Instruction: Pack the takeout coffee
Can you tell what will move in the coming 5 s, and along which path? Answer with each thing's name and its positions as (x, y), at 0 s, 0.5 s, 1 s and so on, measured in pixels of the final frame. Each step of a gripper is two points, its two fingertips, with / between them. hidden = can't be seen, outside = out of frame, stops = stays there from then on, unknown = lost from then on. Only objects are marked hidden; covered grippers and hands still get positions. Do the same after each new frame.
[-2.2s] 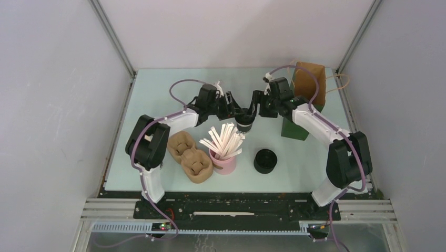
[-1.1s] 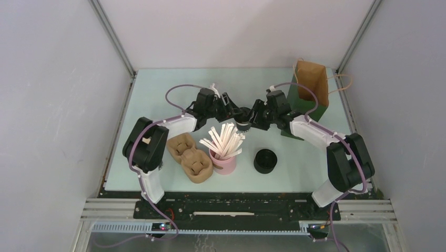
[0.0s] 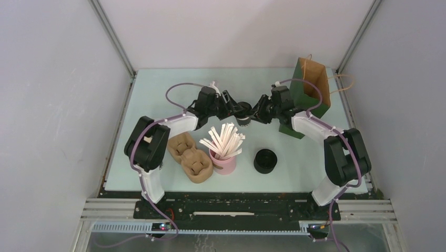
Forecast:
black lidded coffee cup: (243, 113) (242, 110) (241, 108) (240, 106) (238, 104) (237, 102) stops
green paper bag: (305, 97) (303, 96) (301, 94) (296, 93) stops
robot's left gripper: (234, 113)/(242, 109) (234, 110)/(243, 105) (233, 109)/(244, 104) (231, 106)/(240, 102) (230, 104)/(239, 100) stops
robot's right gripper: (248, 115)/(252, 117) (249, 110)/(251, 112) (249, 108)/(251, 109) (247, 104)/(248, 105) stops

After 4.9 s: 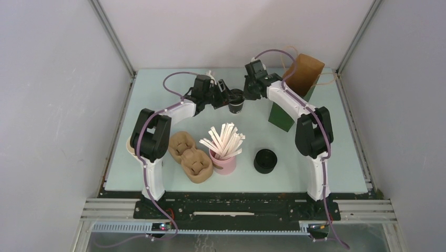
black lidded coffee cup: (236, 101) (235, 101) (235, 101) (235, 101) (235, 101) (235, 101) (231, 100) (218, 98) (199, 97) (189, 96) (191, 97)
robot's left gripper: (228, 104)/(237, 99) (229, 104)/(237, 100) (228, 105)/(237, 100) (228, 105)/(236, 99) (228, 105)/(236, 99) (228, 105)/(236, 100) (228, 109)/(236, 103) (226, 114)/(236, 109) (197, 95)/(215, 91) (179, 94)/(196, 92) (183, 96)/(199, 94)
robot's right gripper: (245, 103)/(245, 103) (245, 103)/(246, 103) (244, 102)/(245, 102) (243, 102)/(244, 102) (243, 102)/(244, 102) (242, 101)/(245, 101) (241, 100)/(247, 100) (232, 101)/(239, 101) (239, 98)/(251, 98) (241, 106)/(253, 105) (241, 103)/(252, 103)

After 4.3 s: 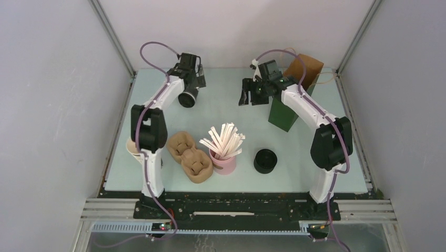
black lidded coffee cup: (189, 95) (190, 97) (192, 98) (198, 99) (220, 93) (240, 101) (241, 101) (239, 100) (242, 101) (246, 102) (246, 102)
robot's left gripper: (183, 89)/(200, 85) (181, 95)/(197, 93) (184, 99)/(199, 96) (191, 104)/(204, 99) (219, 95)/(225, 84) (242, 104)/(240, 90) (243, 106)/(239, 92) (242, 105)/(238, 90) (245, 108)/(241, 93) stops
robot's right gripper: (240, 104)/(252, 103) (240, 103)/(252, 102) (242, 104)/(253, 103) (242, 104)/(254, 102) (242, 105)/(255, 102) (240, 113)/(257, 108) (235, 103)/(254, 98) (234, 101)/(252, 94) (236, 104)/(255, 98) (240, 106)/(259, 101) (239, 103)/(258, 98)

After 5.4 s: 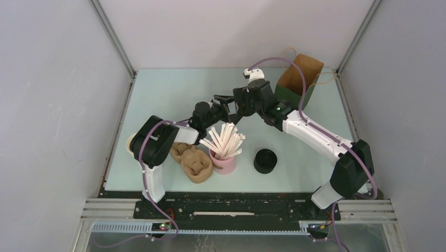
black lidded coffee cup: (246, 102) (249, 102) (248, 103) (247, 104) (246, 104) (247, 107) (253, 119) (258, 131) (257, 132) stops
robot's left gripper: (246, 111)/(242, 96) (246, 110)/(242, 96) (246, 110)/(242, 96) (246, 110)/(242, 96) (246, 111)/(242, 96) (243, 115)/(241, 97) (218, 99)/(228, 86) (195, 89)/(212, 84) (181, 106)/(198, 107) (178, 121)/(195, 124) (156, 128)/(175, 131)
robot's right gripper: (239, 104)/(258, 99) (241, 105)/(260, 101) (240, 108)/(257, 104) (239, 108)/(256, 103) (240, 108)/(255, 103) (241, 108)/(256, 104) (249, 121)/(263, 117) (253, 133)/(268, 128) (249, 133)/(263, 128) (247, 133)/(265, 126) (249, 116)/(269, 106)

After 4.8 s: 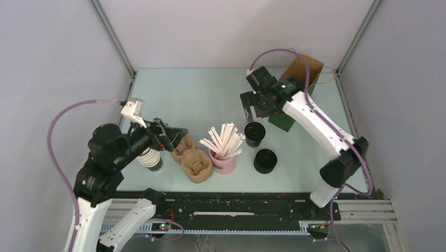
robot's left gripper: (169, 124)/(187, 128) (128, 139)/(148, 140) (96, 153)/(118, 151) stops
robot's right gripper: (251, 120)/(271, 114) (217, 144)/(222, 120) (190, 156)/(185, 142) (191, 159)/(184, 145) (192, 161)/(185, 148) (190, 158)/(186, 151) (190, 159)/(185, 152) (192, 160)/(187, 153) (189, 159)/(183, 146) (185, 173)/(187, 158) (183, 170)/(190, 164)

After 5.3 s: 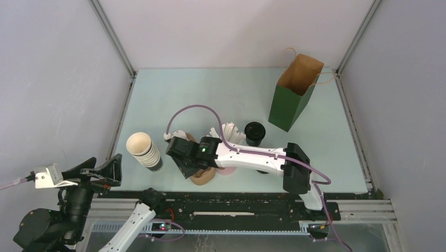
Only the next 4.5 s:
robot's left gripper: (95, 155)/(119, 152) (97, 154)/(120, 151) (98, 154)/(122, 151) (99, 154)/(122, 151) (100, 153)/(124, 151) (101, 153)/(124, 151) stops

